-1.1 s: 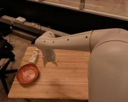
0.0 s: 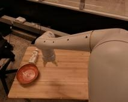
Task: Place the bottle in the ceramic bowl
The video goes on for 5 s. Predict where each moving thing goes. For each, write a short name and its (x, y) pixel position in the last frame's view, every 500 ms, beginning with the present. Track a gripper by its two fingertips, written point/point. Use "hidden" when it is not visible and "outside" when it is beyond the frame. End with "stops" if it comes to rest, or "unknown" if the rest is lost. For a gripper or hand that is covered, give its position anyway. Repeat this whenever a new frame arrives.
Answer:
robot's right gripper: (45, 68)/(58, 66) (45, 68)/(58, 66) (45, 68)/(58, 66) (45, 68)/(58, 66) (40, 65)/(53, 63) (32, 60)/(44, 58) (29, 58)/(40, 56) (27, 57)/(37, 55) (27, 57)/(37, 55) (28, 59)/(38, 56) (29, 60)/(38, 57)

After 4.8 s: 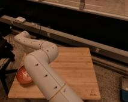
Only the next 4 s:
small white bottle: hidden (34, 57) (33, 56) (30, 54) (29, 63) (28, 71) (25, 72) (24, 72) (27, 73)
robot's right gripper: (29, 59)/(38, 57) (30, 60)/(39, 58) (33, 59)/(37, 58) (32, 55)/(32, 55) (29, 63)/(30, 62) (28, 71)/(29, 71) (21, 75)/(30, 71) (18, 77)/(30, 70) (20, 74)/(31, 69)

